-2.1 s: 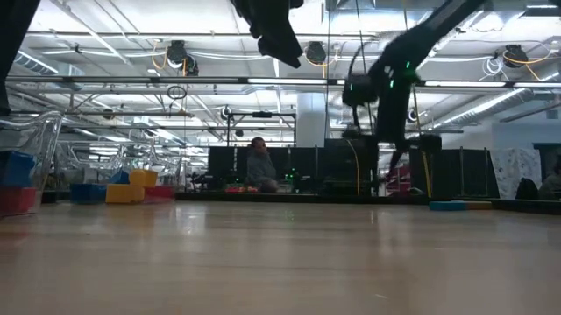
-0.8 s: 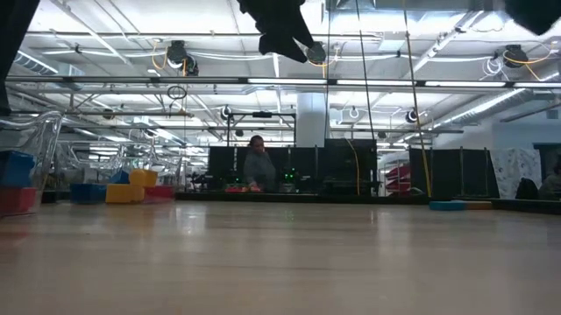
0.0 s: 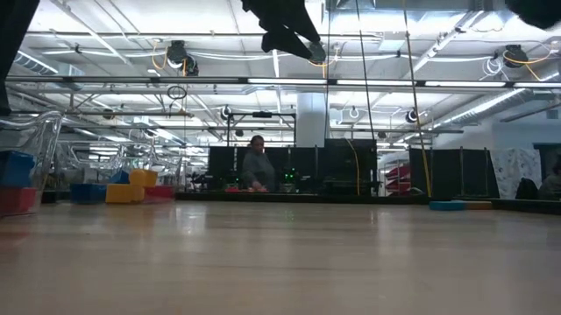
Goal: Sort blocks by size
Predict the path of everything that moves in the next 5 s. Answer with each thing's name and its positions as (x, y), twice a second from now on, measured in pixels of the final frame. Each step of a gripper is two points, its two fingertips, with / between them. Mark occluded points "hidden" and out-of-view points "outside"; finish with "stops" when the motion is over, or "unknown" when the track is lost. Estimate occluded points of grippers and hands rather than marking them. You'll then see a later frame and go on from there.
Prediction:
flat blue block: (447, 206) (447, 206) (447, 206) (442, 200) (436, 195) (430, 189) (482, 137) (538, 114) hidden hidden hidden
robot's left gripper: (311, 57)/(318, 42) (322, 40)/(325, 20) (308, 32)/(308, 13) (301, 34)/(301, 16) (300, 37)/(302, 20) (303, 36)/(306, 19) (306, 36)/(311, 19) (309, 41)/(317, 23) (313, 43)/(323, 25) (308, 49)/(321, 34) (313, 63)/(328, 46)
robot's right gripper: outside (449, 105)/(504, 104) (414, 184)/(455, 188) (427, 198)/(459, 205) (443, 210)/(454, 211) (424, 192)/(434, 194) (494, 135)/(505, 140) outside outside outside (508, 41)/(524, 72)

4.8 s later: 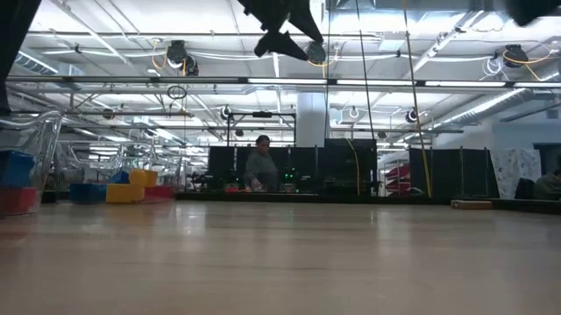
robot's left gripper: (308, 58)/(322, 41) (313, 64)/(328, 46) (309, 67)/(319, 54) (293, 82)/(297, 74) (278, 93)/(283, 85) (277, 93)/(282, 86) (304, 102)/(310, 92) (313, 104)/(319, 93) (282, 48)/(288, 39) (265, 65)/(269, 57) (257, 69)/(258, 60)
robot's right gripper: outside (424, 88)/(446, 102) (396, 140)/(418, 147) (433, 181)/(452, 183) (462, 183)/(477, 182) (407, 165)/(419, 167) (439, 151)/(445, 148) (453, 167)/(451, 164) (383, 181)/(395, 179) (376, 191)/(383, 193) (427, 187)/(434, 184)

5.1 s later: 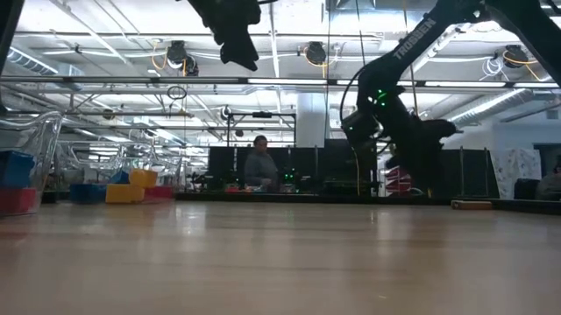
flat tan wooden block: (472, 205) (472, 205) (472, 205) (472, 205) (472, 205) (472, 205) (472, 205) (484, 206) (482, 206) (485, 206) (464, 201)
robot's left gripper: (256, 70)/(257, 60) (256, 69)/(258, 59) (258, 68)/(260, 58) (258, 68)/(260, 58) (261, 67)/(262, 57) (261, 67)/(262, 57) (263, 66)/(264, 56) (262, 67)/(264, 58) (264, 66)/(266, 57) (267, 67)/(269, 59) (267, 72)/(270, 64)
robot's right gripper: (437, 187)/(445, 184) (396, 188)/(403, 190) (472, 168)/(480, 165) (457, 206)/(465, 207) (461, 190)/(470, 191) (453, 191)/(474, 192) (462, 208)/(482, 211) (478, 207)/(499, 208) (467, 206)/(486, 207) (494, 191)/(508, 193) (471, 206)/(483, 208)

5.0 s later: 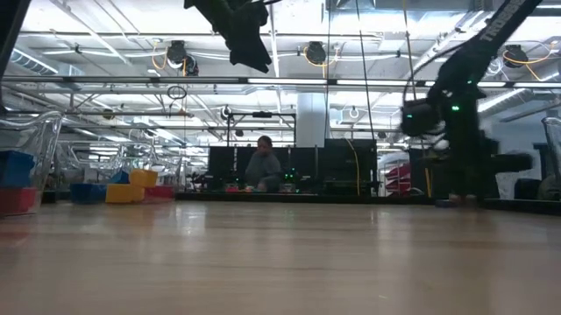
flat tan wooden block: (464, 201) (427, 204) (427, 204) (427, 204) (427, 204) (427, 204) (427, 204) (429, 204) (450, 159) (476, 102) hidden
robot's left gripper: (267, 72)/(270, 64) (268, 72)/(271, 64) (266, 73)/(269, 66) (270, 70)/(273, 63) (265, 74)/(269, 66) (269, 71)/(273, 63) (269, 70)/(273, 63) (268, 72)/(272, 64) (268, 72)/(272, 65) (271, 70)/(276, 61) (278, 64)/(283, 55)
robot's right gripper: (471, 206)/(483, 208) (438, 183)/(449, 186) (417, 174)/(430, 175) (418, 164)/(427, 162) (431, 184)/(446, 178) (411, 192)/(430, 191) (411, 198)/(429, 194) (419, 211)/(434, 207) (426, 167)/(431, 167) (471, 104)/(476, 106) outside

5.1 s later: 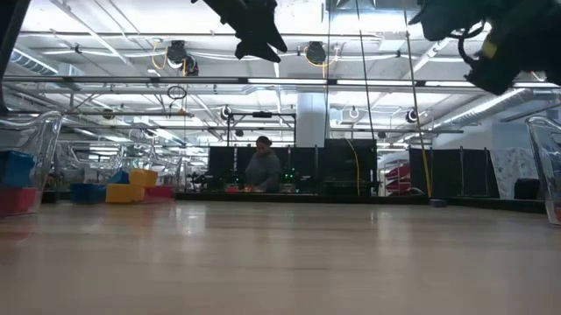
clear plastic bin: (550, 170) (550, 170) (550, 170) (550, 170) (550, 170) (550, 170) (550, 170) (550, 170) (548, 170) (541, 173) (534, 175)
robot's left gripper: (280, 62)/(286, 52) (280, 62)/(286, 52) (277, 64)/(281, 56) (270, 70)/(273, 62) (268, 72)/(270, 64) (269, 71)/(273, 63) (264, 75)/(269, 68) stops
robot's right gripper: outside (518, 103)/outside (405, 137)/(449, 147) (416, 181)/(453, 182) (424, 178)/(455, 171) (423, 175)/(454, 171) (360, 132)/(389, 135) (384, 185)/(396, 196) (448, 186)/(456, 187) (449, 183)/(450, 183) (442, 186)/(442, 186)

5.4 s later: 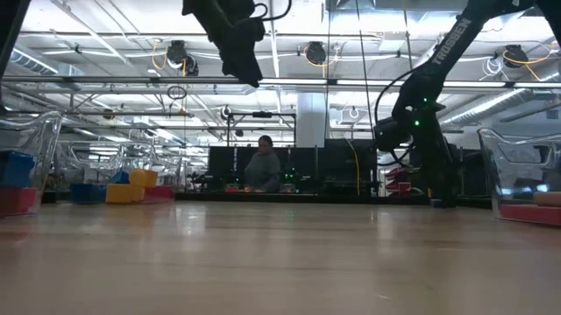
flat purple block: (438, 203) (436, 203) (434, 203) (431, 203) (422, 206) (416, 209) (426, 210) (431, 211) (402, 143) (467, 59) hidden
robot's left gripper: (258, 86)/(262, 79) (261, 89)/(264, 82) (261, 88)/(265, 82) (264, 86)/(268, 80) (264, 86)/(268, 80) (264, 87)/(268, 80) (264, 87)/(268, 80) (264, 87)/(269, 79) (264, 86)/(270, 78) (279, 75)/(284, 67) (290, 65)/(298, 54)
robot's right gripper: (455, 205)/(455, 205) (449, 194)/(449, 194) (441, 197)/(441, 197) (433, 195)/(433, 195) (420, 204)/(420, 204) (390, 174)/(391, 174) (412, 180)/(439, 182) (422, 220)/(436, 217) (401, 167)/(406, 168) (447, 53)/(446, 58) (550, 31)/(542, 39)

